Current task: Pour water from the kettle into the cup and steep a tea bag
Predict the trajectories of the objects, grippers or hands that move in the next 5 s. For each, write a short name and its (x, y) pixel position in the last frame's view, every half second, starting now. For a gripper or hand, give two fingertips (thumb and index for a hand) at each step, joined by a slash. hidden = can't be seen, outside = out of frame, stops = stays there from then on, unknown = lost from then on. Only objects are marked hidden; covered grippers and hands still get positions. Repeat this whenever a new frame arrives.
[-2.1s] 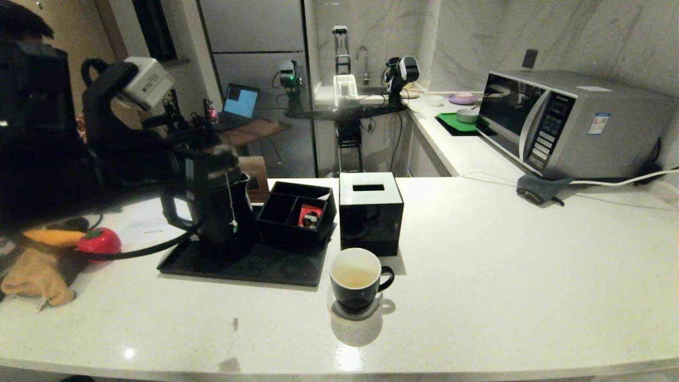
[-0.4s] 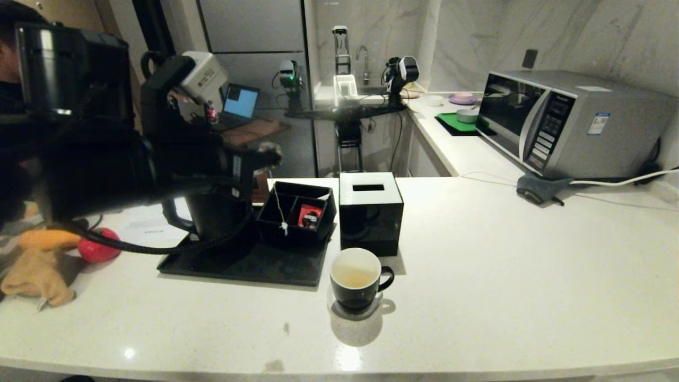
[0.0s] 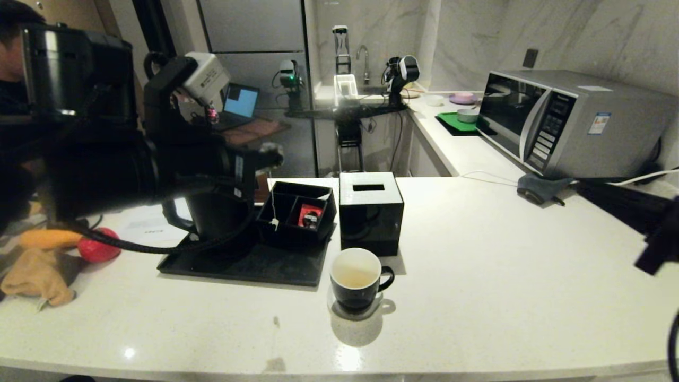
tea bag: (272, 155) (293, 157) (321, 148) (330, 150) (337, 151) (340, 152) stops
robot's left gripper: (274, 152)/(277, 152) (298, 153)/(300, 153) (328, 142)/(330, 143) (338, 144)/(340, 145) (341, 146)/(343, 147) (346, 148)/(348, 149) (345, 146)/(347, 147) (344, 146)/(347, 147) (344, 147)/(347, 148) stops
robot's right gripper: (574, 188)/(575, 187) (430, 171)/(431, 171) (369, 197)/(370, 196) (346, 210)/(358, 198) (329, 224)/(358, 194) (310, 224)/(345, 189) (305, 227)/(343, 191) (302, 235)/(341, 198) (316, 223)/(329, 210) (323, 216)/(323, 215) (323, 214)/(324, 213)

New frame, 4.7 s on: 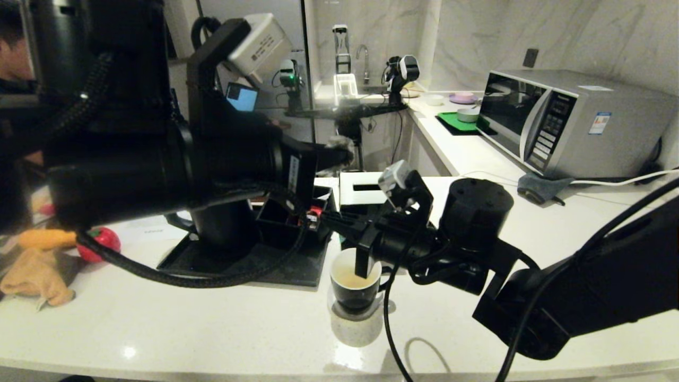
tea bag: (339, 152) (342, 157) (342, 163) (339, 177) (345, 213) (365, 254) (366, 201) (364, 188) (361, 215) (364, 240) (369, 263)
robot's left gripper: (345, 147)/(347, 148) (350, 156)/(352, 157) (348, 160)/(351, 162) (341, 169)/(344, 170) (335, 186)/(359, 202) (315, 192)/(363, 224) (285, 187)/(343, 211) (236, 171)/(298, 179) (186, 171)/(248, 168) (168, 202)/(230, 198) (166, 219)/(228, 212)
robot's right gripper: (323, 215)/(323, 215) (324, 210)/(325, 209) (341, 176)/(342, 175) (356, 159)/(356, 158) (356, 158)/(357, 158) (357, 156)/(358, 156) (360, 148)/(360, 148) (361, 145)/(362, 144) (360, 152)/(361, 151) (349, 178)/(350, 177) (352, 204)/(353, 204)

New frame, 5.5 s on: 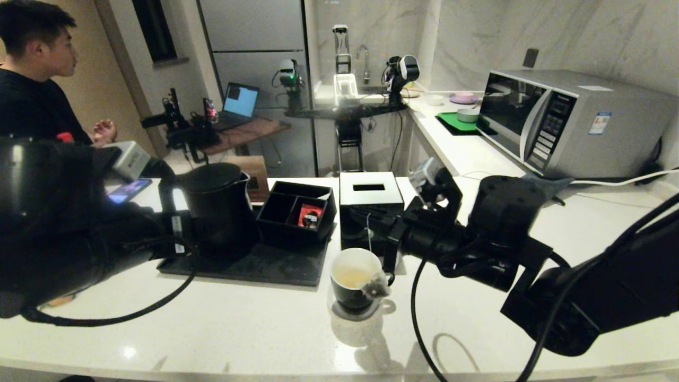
tea bag: (375, 288) (359, 259) (356, 264) (357, 277) (358, 283) (359, 279) stops
robot's left gripper: (166, 220)/(228, 213) (167, 220)/(228, 213) (167, 220)/(228, 214) (166, 230)/(228, 224) (166, 231)/(228, 226) (166, 230)/(227, 225) (169, 224)/(230, 218) (169, 237)/(230, 231) (156, 258)/(218, 253) (155, 269)/(188, 267) (143, 298)/(144, 298)
robot's right gripper: (352, 210)/(353, 210) (346, 190)/(346, 189) (344, 207)/(344, 206) (343, 227)/(344, 226) (342, 248)/(343, 248) (343, 233)/(344, 232) (344, 199)/(345, 199) (346, 218)/(347, 217) stops

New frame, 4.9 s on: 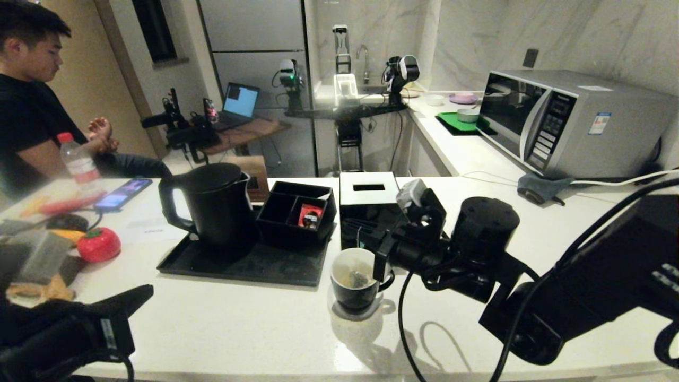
tea bag: (360, 276) (360, 275) (357, 275) (355, 276) (350, 276) (335, 275) (320, 274) (308, 273) (379, 282) (324, 269) (361, 266)
hand on the left: (103, 136)/(111, 139) (104, 136)/(111, 138) (115, 145)/(123, 149) (127, 156)/(135, 161) (138, 164)/(145, 172) outside outside outside outside outside outside
hand on the right: (92, 122)/(103, 119) (94, 123)/(106, 120) outside outside outside outside outside (140, 149)/(149, 155) outside outside outside
robot's left gripper: (152, 284)/(154, 284) (116, 355)/(118, 355) outside outside outside outside outside outside outside outside outside
robot's right gripper: (345, 223)/(345, 222) (343, 222)/(343, 221) (342, 224)/(343, 223) (341, 235)/(342, 234) (338, 214)/(339, 213) (336, 196)/(337, 195) (337, 224)/(337, 223) (332, 224)/(333, 223) (329, 203)/(329, 202) (329, 189)/(330, 188) (329, 191)/(329, 190)

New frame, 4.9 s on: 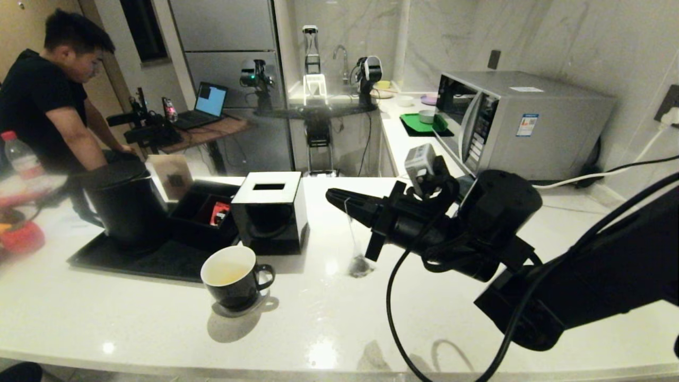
tea bag: (360, 266) (365, 265) (303, 258) (295, 259) (266, 264) (241, 267) (232, 269) (228, 261) (217, 242) (249, 226) (241, 229)
robot's right gripper: (329, 191)/(330, 190) (320, 189)/(321, 189) (299, 178)/(299, 177) (289, 179)/(290, 178) (242, 181)/(243, 180) (207, 179)/(208, 178) (197, 198)/(198, 197) (187, 178)/(189, 177) (190, 155)/(191, 154) (200, 136)/(202, 135) (207, 138)/(208, 137)

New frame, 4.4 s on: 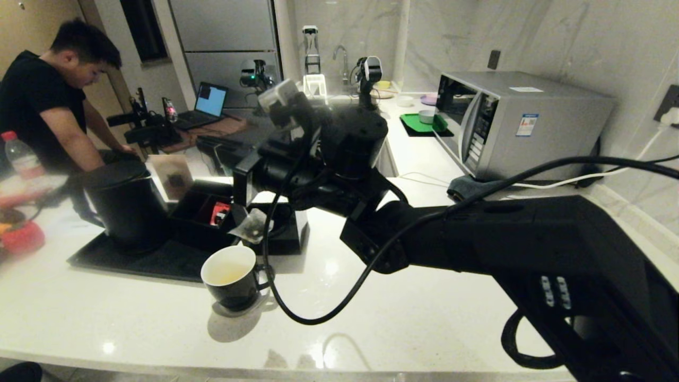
tea bag: (250, 226) (242, 228) (234, 230) (228, 230) (222, 228) (217, 226) (254, 208) (301, 186) (322, 177) (347, 168) (362, 166)
robot's right gripper: (198, 137)/(199, 137) (205, 138)/(206, 137) (209, 140)/(210, 139) (211, 140)/(212, 139) (214, 138)/(215, 138) (211, 134)/(212, 133) (236, 114)/(237, 114) (275, 98)/(276, 98) (313, 90)/(314, 90) (337, 97)/(338, 97) (346, 108)/(347, 108)

